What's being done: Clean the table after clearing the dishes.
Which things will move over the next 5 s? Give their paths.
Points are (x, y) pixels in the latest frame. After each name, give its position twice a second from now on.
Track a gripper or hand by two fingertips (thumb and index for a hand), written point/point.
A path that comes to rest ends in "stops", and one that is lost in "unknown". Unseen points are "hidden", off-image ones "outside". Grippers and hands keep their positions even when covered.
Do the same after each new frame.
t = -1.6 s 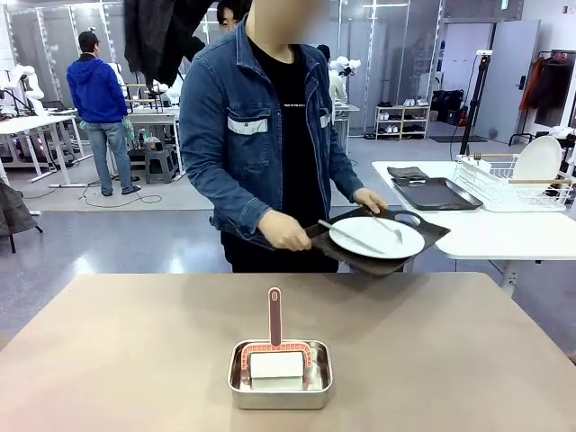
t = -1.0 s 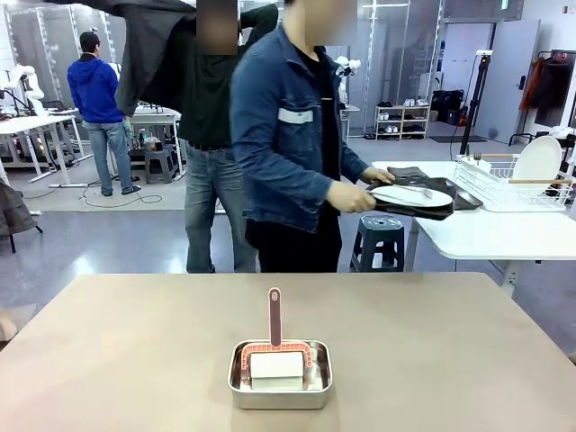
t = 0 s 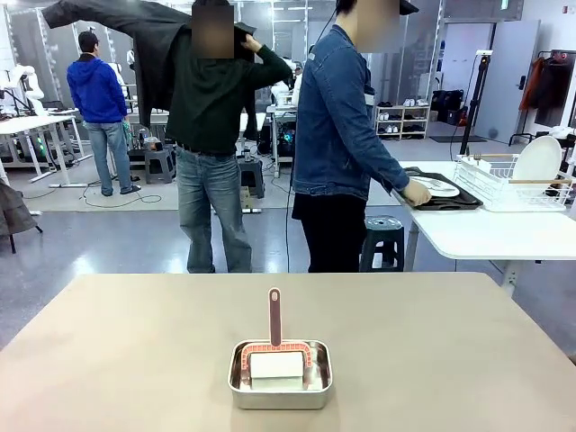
silver knife: (423, 188) (425, 189) (427, 190) (429, 191) (430, 191) (431, 191) (417, 156) (423, 145) (422, 135) (421, 130) hidden
dark gray cloth: (407, 173) (407, 173) (407, 173) (407, 173) hidden hidden (411, 147) (420, 148) (419, 137) (419, 131) hidden
human hand on the left: (429, 194)/(424, 202) (429, 193)/(424, 201) (429, 192)/(423, 200) (430, 190)/(425, 198) (434, 187)/(429, 194) (438, 184)/(432, 191) (430, 159)/(432, 168) (422, 147)/(419, 156) (420, 141)/(418, 150) (419, 138)/(417, 147) outside
human hand on the right: outside outside outside (398, 166)/(404, 163) outside outside outside outside outside (413, 127)/(419, 131) outside
robot's right gripper: outside outside outside outside outside (566, 272)/(557, 250) (451, 261)/(435, 267) (428, 274)/(412, 287) (432, 270)/(416, 281) (371, 248)/(362, 267) (314, 245)/(313, 268)

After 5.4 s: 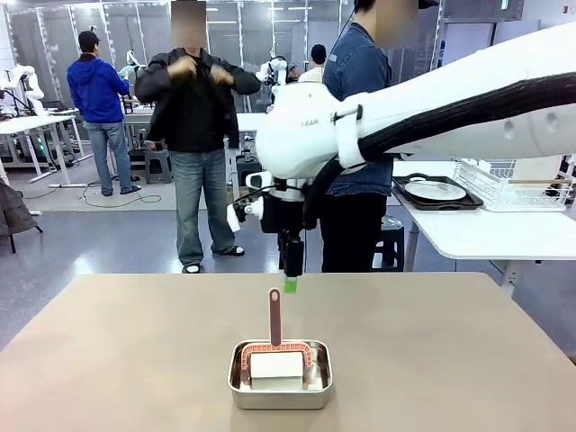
pink lint roller: (276, 347) (276, 347) (276, 347) (276, 347) (276, 347) (278, 339) (289, 300) (326, 277) (353, 273) (356, 274) (358, 278)
dark gray cloth: hidden hidden hidden hidden hidden hidden (405, 149) (404, 146) (411, 147) (418, 146) (420, 149)
human hand on the left: outside outside outside outside outside outside (430, 174)/(429, 180) outside (426, 143)/(425, 151) (428, 140)/(428, 149) (428, 139)/(427, 148)
robot's right gripper: (286, 269)/(290, 291) (277, 281)/(281, 302) (274, 301)/(278, 320) (276, 319)/(277, 321) (276, 317)/(277, 319) (276, 314)/(277, 318) (286, 266)/(286, 271) (340, 245)/(336, 247) (379, 255)/(373, 253) (377, 255)/(371, 253) (386, 263)/(380, 259)

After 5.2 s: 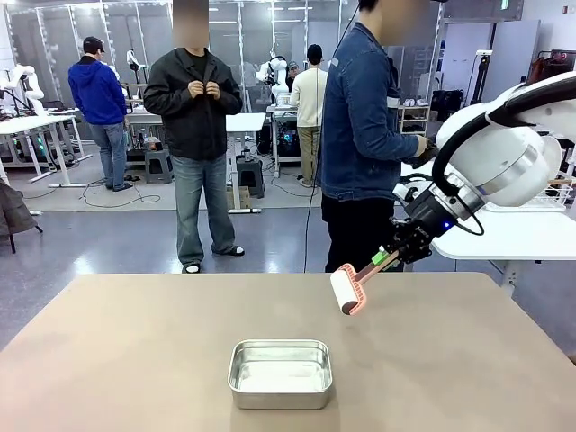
pink lint roller: (359, 281) (352, 298) (350, 305) (361, 306) (384, 307) (420, 306) (455, 306) (478, 305) (498, 280) (502, 274) (502, 274)
white plate: (435, 190) (435, 190) (435, 190) (435, 190) (435, 188) (437, 177) (438, 169) (447, 165) (440, 160) (437, 159) (435, 159)
dark gray cloth: (420, 152) (412, 146) (399, 148) (400, 149) (406, 148) (420, 152) (437, 154) (430, 158) (440, 152) (435, 153) (424, 155)
human hand on the left: (426, 139)/(425, 149) (464, 130)/(464, 137) (477, 138)/(478, 147) (468, 153)/(466, 162) (439, 185)/(434, 194) (432, 175)/(428, 184) (426, 163)/(422, 172) (431, 163)/(426, 171) (426, 159)/(420, 168) stops
robot's right gripper: (384, 266)/(378, 262) (376, 284)/(370, 279) (374, 294)/(368, 289) (387, 296)/(381, 291) (409, 297)/(403, 292) (442, 295)/(435, 291) (480, 290)/(472, 287) (500, 285)/(491, 284) (519, 256)/(509, 256) (522, 249)/(513, 249) (522, 250)/(513, 250)

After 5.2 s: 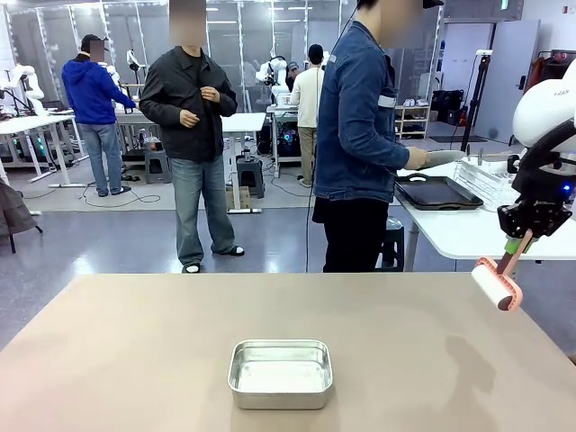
pink lint roller: (502, 274) (502, 274) (487, 249) (400, 250) (323, 257) (301, 278) (294, 293) (277, 325) (275, 343) (277, 349) (279, 348)
white plate: (435, 159) (500, 129) hidden hidden (526, 164) stops
dark gray cloth: (420, 157) (412, 155) (405, 162) (405, 169) (406, 173) (407, 173) (407, 173) (407, 173) (407, 173) hidden hidden
human hand on the left: (429, 156)/(423, 165) (496, 128)/(493, 138) outside outside (524, 151)/(526, 161) (426, 192)/(424, 203) (359, 216)/(362, 223) (370, 215)/(375, 220) (347, 221)/(344, 228) (269, 234)/(262, 242) (229, 244)/(223, 251)
human hand on the right: outside outside outside outside outside outside (395, 166)/(403, 164) outside (383, 177)/(390, 181) (363, 202)/(370, 206) (344, 236)/(352, 239)
robot's right gripper: (522, 250)/(513, 250) (522, 250)/(513, 250) (501, 222)/(493, 224) (403, 183)/(398, 190) (325, 230)/(323, 237) (309, 246)/(308, 253) (299, 261)/(298, 268) (279, 294)/(278, 301) (275, 314)/(274, 319) (277, 319)/(277, 324) (279, 311)/(279, 322)

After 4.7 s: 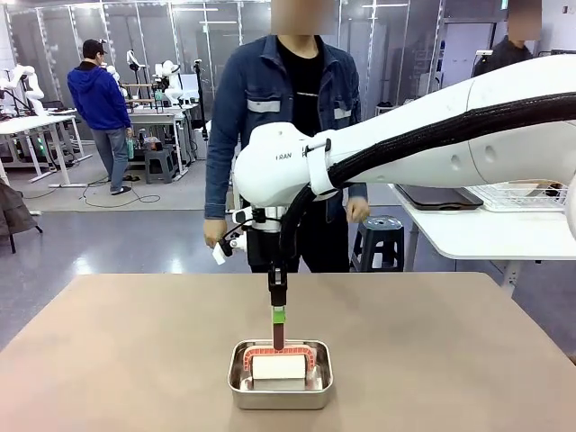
human hand on the left: (222, 241)/(215, 248) (233, 246)/(228, 252) (247, 251)/(248, 259) (227, 257)/(224, 266) (203, 266)/(199, 274) (212, 265)/(207, 274) (215, 264)/(211, 273) (217, 263)/(213, 272) stops
human hand on the right: (349, 219)/(357, 222) (341, 247)/(348, 250) (335, 269)/(342, 272) (354, 266)/(359, 272) (308, 268)/(314, 274) (315, 268)/(322, 274) (319, 268)/(325, 273) stops
robot's right gripper: (280, 318)/(279, 323) (279, 305)/(278, 321) (279, 293)/(279, 313) (280, 291)/(279, 311) (280, 291)/(279, 311) (279, 290)/(278, 310) (295, 247)/(292, 246) (398, 267)/(403, 245) (533, 300)/(550, 267) outside outside

